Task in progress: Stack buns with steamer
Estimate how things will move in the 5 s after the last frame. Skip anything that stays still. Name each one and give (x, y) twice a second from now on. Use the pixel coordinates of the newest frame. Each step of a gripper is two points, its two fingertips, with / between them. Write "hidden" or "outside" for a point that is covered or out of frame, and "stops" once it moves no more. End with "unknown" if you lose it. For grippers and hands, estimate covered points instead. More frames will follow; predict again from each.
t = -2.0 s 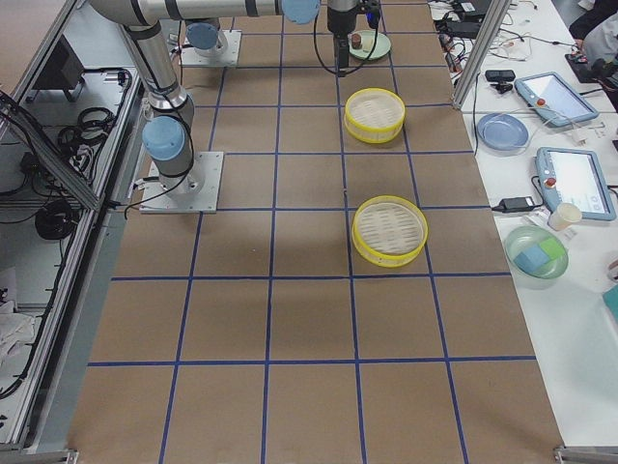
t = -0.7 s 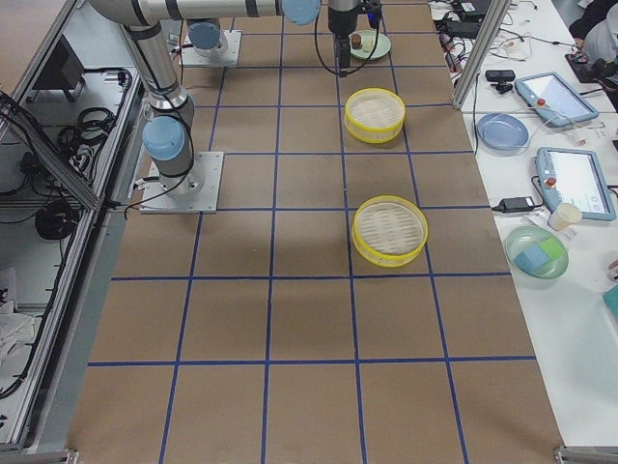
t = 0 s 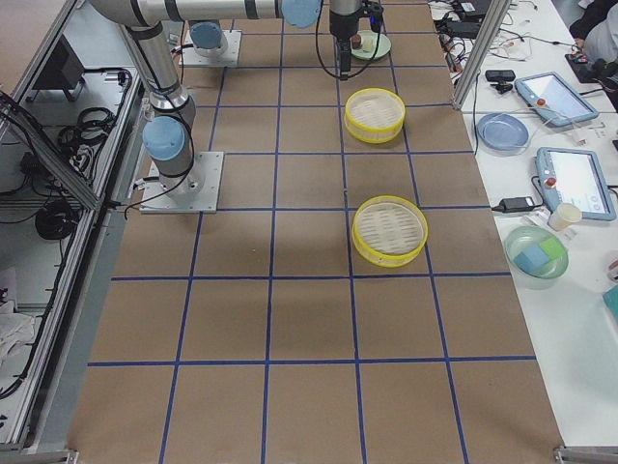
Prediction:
yellow steamer basket: (389, 231) (389, 231) (389, 231) (389, 231) (389, 231) (389, 231) (389, 231) (389, 231) (389, 231) (389, 216) (388, 197)
white bun: (368, 45) (368, 45) (368, 45) (368, 45) (368, 45) (368, 45) (380, 37) (384, 52) (380, 79) hidden hidden
robot's left gripper: outside outside (362, 7)/(356, 18) (372, 28)/(365, 38) (370, 38)/(364, 48) (372, 42)/(368, 48) (382, 32)/(382, 34) (398, 34)/(399, 35) (392, 67)/(394, 67) (374, 96)/(375, 96) (372, 91)/(379, 95)
robot's right gripper: (341, 61)/(343, 79) (341, 62)/(344, 81) (346, 65)/(348, 85) (360, 84)/(360, 105) (375, 117)/(377, 140) (392, 155)/(400, 179) (397, 204)/(408, 229) (394, 235)/(402, 261) (390, 246)/(396, 268) (389, 257)/(390, 261) (390, 256)/(391, 259)

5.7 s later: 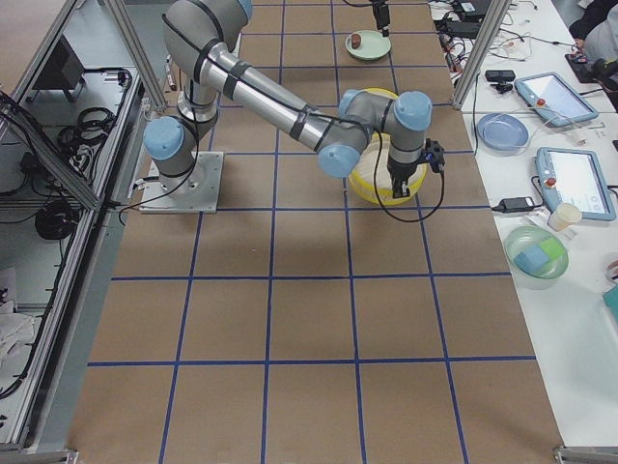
yellow steamer basket: (387, 171) (387, 115) (384, 102) (381, 99) stops
brown bun: (355, 41) hidden hidden hidden hidden hidden hidden hidden hidden (392, 34) (389, 50)
robot's left gripper: (381, 35)/(387, 41) (360, 11)/(360, 21) (357, 20)/(354, 31) (362, 29)/(359, 40) (360, 37)/(358, 48) (358, 42)/(357, 49) (364, 38)/(363, 41) (374, 25)/(375, 28) (385, 18)/(386, 19) (394, 27)/(396, 28) (396, 47)/(398, 46)
robot's right gripper: (395, 203)/(396, 205) (390, 142)/(391, 144) (383, 119)/(383, 121) (379, 117)/(379, 118) (376, 120)/(375, 121) (374, 121)/(374, 123) (374, 121)/(374, 123) (375, 120)/(375, 123) (377, 111)/(375, 124) (362, 86)/(361, 104) (327, 59)/(326, 77)

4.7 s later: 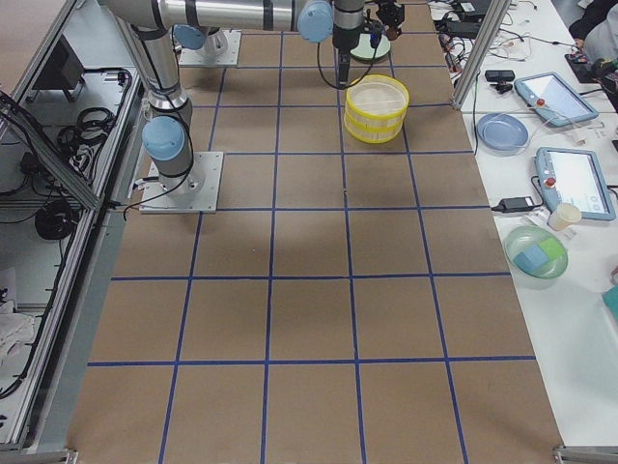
brown bun: (392, 34) (388, 58) (386, 81) (391, 99) (393, 106) stops
robot's left gripper: (396, 33)/(398, 33) (393, 57)/(396, 56) (389, 78)/(391, 78) (386, 74)/(396, 73) (388, 42)/(397, 43) (372, 6)/(377, 11) outside outside outside stops
robot's right gripper: (348, 76)/(347, 93) (321, 54)/(320, 72) (317, 53)/(316, 71) (317, 54)/(315, 72) (317, 54)/(315, 72) (317, 53)/(315, 71) (317, 53)/(316, 71) (321, 53)/(320, 72) (326, 52)/(326, 71) stops

